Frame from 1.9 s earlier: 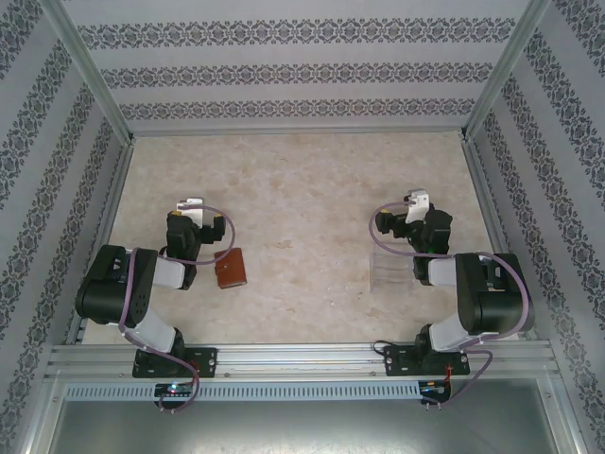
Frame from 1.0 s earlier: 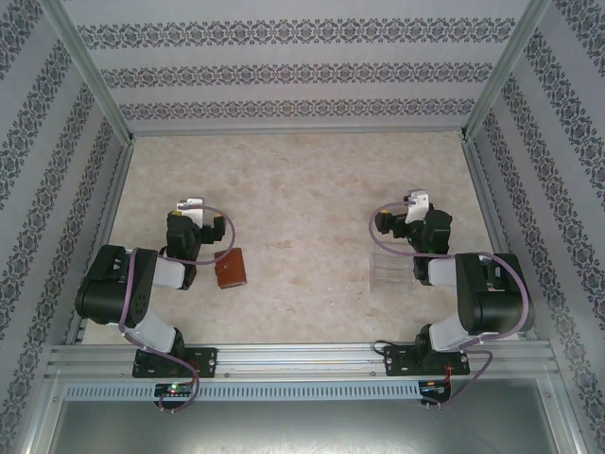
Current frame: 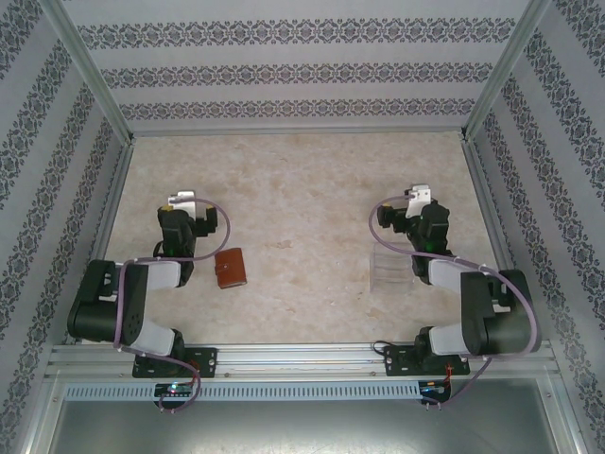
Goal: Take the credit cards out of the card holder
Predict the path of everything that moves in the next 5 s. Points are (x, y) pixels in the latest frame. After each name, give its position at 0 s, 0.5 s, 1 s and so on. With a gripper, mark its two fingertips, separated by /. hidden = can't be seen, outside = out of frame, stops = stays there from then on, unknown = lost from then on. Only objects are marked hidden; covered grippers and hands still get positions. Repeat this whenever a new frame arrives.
clear acrylic card stand: (392, 268) (392, 268) (392, 268) (392, 268) (392, 268) (392, 268) (385, 264) (363, 249) (335, 230) (318, 218) (315, 216)
robot's left gripper: (173, 207)/(207, 206) (168, 205)/(201, 199) (175, 217)/(208, 207) (173, 229)/(208, 224) (170, 231)/(205, 228) (164, 230)/(199, 225) (164, 230)/(199, 225) (166, 230)/(201, 225) stops
robot's right gripper: (385, 202)/(417, 199) (386, 199)/(418, 202) (381, 232)/(402, 239) (374, 248)/(385, 250) (371, 251)/(379, 252) (371, 252)/(376, 253) (370, 250)/(371, 250) (339, 232)/(340, 232) (307, 210)/(307, 210) (298, 201)/(299, 201) (296, 200)/(298, 200)

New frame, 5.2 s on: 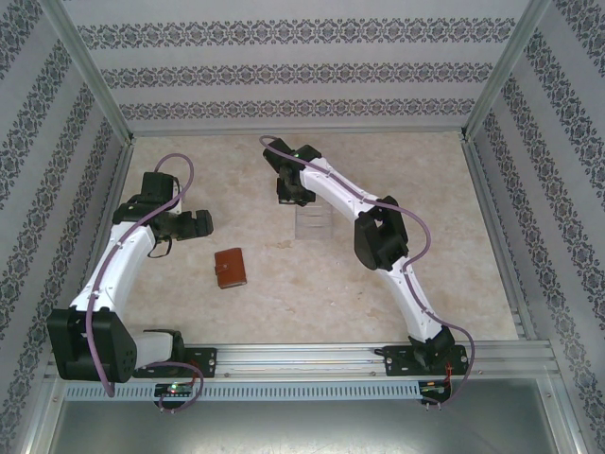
brown leather card holder: (230, 268) (230, 268) (230, 268) (230, 267) (231, 267) (232, 267) (245, 268) (279, 279) (306, 288) (315, 290) (315, 290)
robot's left gripper: (171, 232)/(205, 227) (175, 235)/(209, 229) (193, 242)/(226, 237) (209, 263)/(242, 257) (213, 275)/(245, 269) (217, 275)/(246, 269) (229, 270)/(254, 269) (265, 273)/(289, 282) (301, 284)/(323, 301) (302, 280)/(327, 300) (306, 281)/(321, 293)
robot's right gripper: (295, 201)/(299, 201) (292, 199)/(304, 199) (295, 202)/(323, 201) (305, 212)/(339, 210) (310, 216)/(344, 215) (312, 216)/(346, 215) (315, 220)/(349, 218) (339, 229)/(373, 230) (376, 231)/(410, 241) (374, 240)/(405, 251) (370, 245)/(402, 255)

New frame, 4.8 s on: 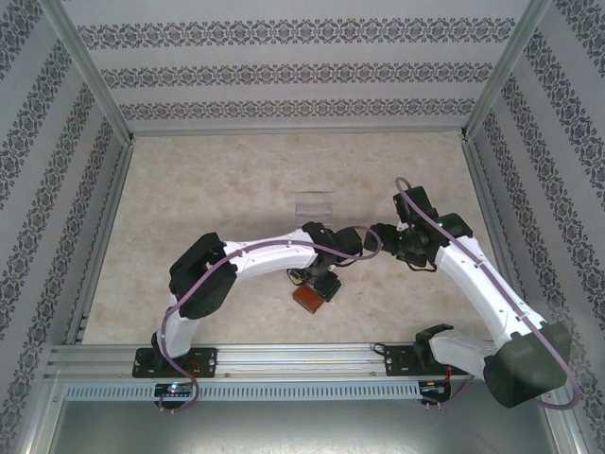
robot's left gripper: (304, 279)/(324, 294) (307, 283)/(318, 291) (305, 287)/(313, 293) (307, 289)/(311, 291) (307, 287)/(309, 288) (293, 280)/(296, 281) (277, 285)/(280, 285) (274, 296)/(277, 296) stops
robot's right gripper: (372, 244)/(403, 254) (370, 245)/(401, 255) (364, 249)/(395, 258) (348, 262)/(377, 269) (329, 273)/(353, 282) (321, 282)/(344, 289) (313, 277)/(339, 283) (299, 280)/(330, 281) (296, 286)/(329, 284) stops

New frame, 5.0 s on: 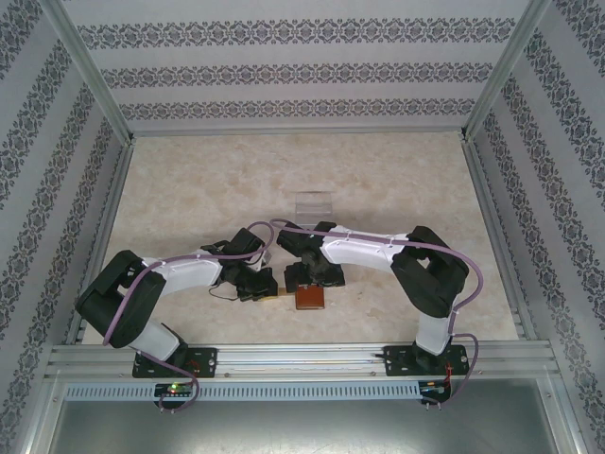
robot's left gripper: (275, 297)/(277, 296) (275, 297)/(277, 296) (275, 296)/(277, 295) (270, 293)/(277, 292) (272, 276)/(287, 274) (279, 289)/(294, 287) stops
robot's right gripper: (297, 289)/(330, 285) (301, 285)/(334, 281) (314, 283)/(339, 281) (333, 284)/(337, 284) (321, 281)/(324, 281) (314, 280)/(318, 280) (316, 283)/(319, 283) (324, 286)/(344, 286) (328, 291)/(358, 289) (332, 290)/(354, 287) (331, 282)/(340, 282)

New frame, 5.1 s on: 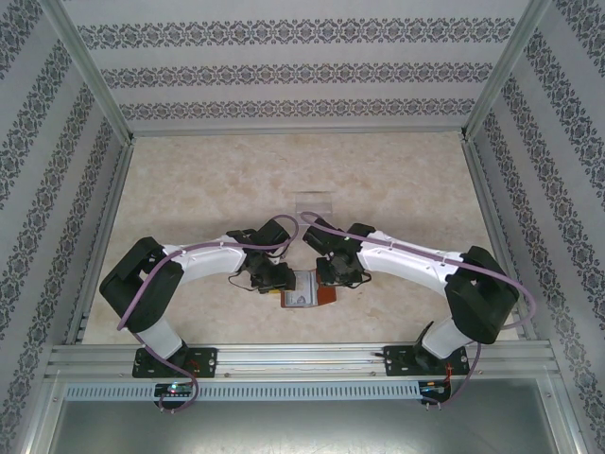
robot's right gripper: (328, 281)/(337, 281) (322, 275)/(333, 275) (309, 283)/(316, 285) (302, 285)/(309, 286) (303, 286)/(310, 288) (308, 285)/(315, 286) (303, 282)/(310, 284) (302, 284)/(308, 285) (298, 283)/(307, 285) (307, 284)/(316, 285) (302, 279)/(310, 280)

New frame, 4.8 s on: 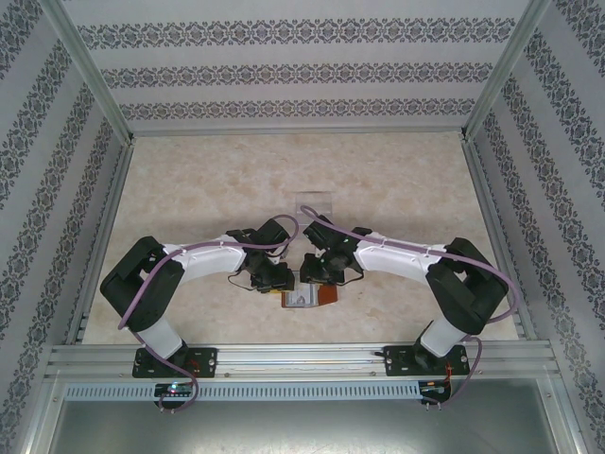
robot's right gripper: (305, 280)/(313, 281) (301, 281)/(309, 282) (300, 282)/(310, 284) (305, 282)/(318, 284) (304, 277)/(317, 279) (310, 281)/(323, 283) (313, 283)/(325, 285) (315, 284)/(325, 287) (316, 284)/(322, 287) (311, 282)/(315, 283) (316, 282)/(318, 283)

